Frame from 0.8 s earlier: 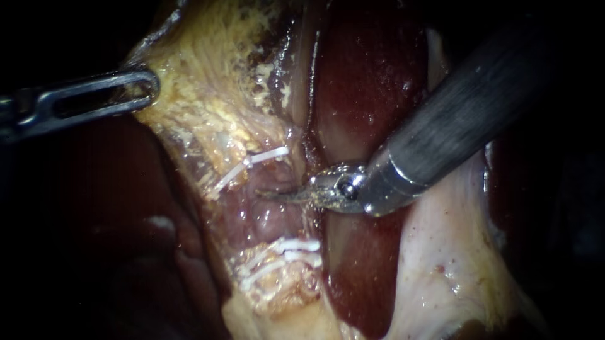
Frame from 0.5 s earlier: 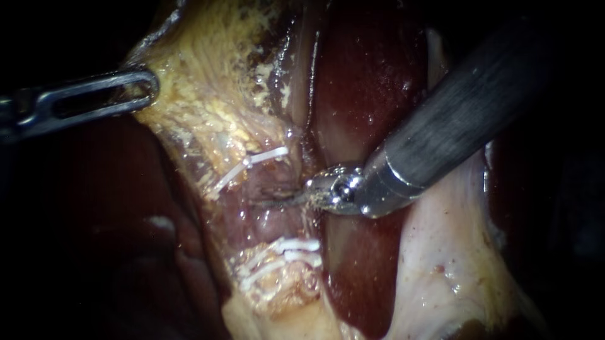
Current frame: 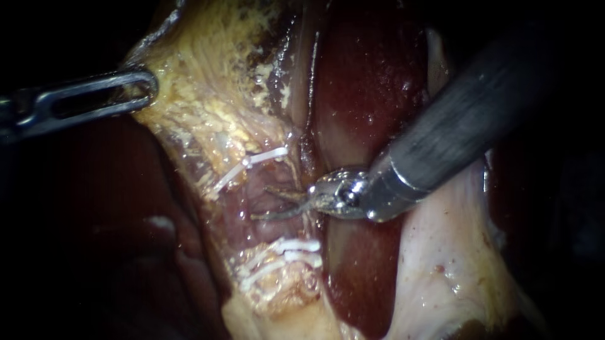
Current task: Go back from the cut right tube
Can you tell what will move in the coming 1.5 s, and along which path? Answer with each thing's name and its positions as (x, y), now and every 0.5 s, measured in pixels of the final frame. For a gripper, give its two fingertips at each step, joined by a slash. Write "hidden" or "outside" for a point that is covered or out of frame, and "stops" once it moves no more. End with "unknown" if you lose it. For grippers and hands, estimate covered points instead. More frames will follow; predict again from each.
yellowish gallbladder with white clips: (227, 85) (224, 86) (225, 86) (251, 89)
left gripper: (157, 83)/(155, 92) (152, 83)/(150, 92) (154, 86)/(152, 94) (212, 102)/(210, 110)
right gripper: (265, 189)/(251, 218) (297, 203)/(302, 249) (353, 161)/(358, 213) (357, 161)/(364, 215)

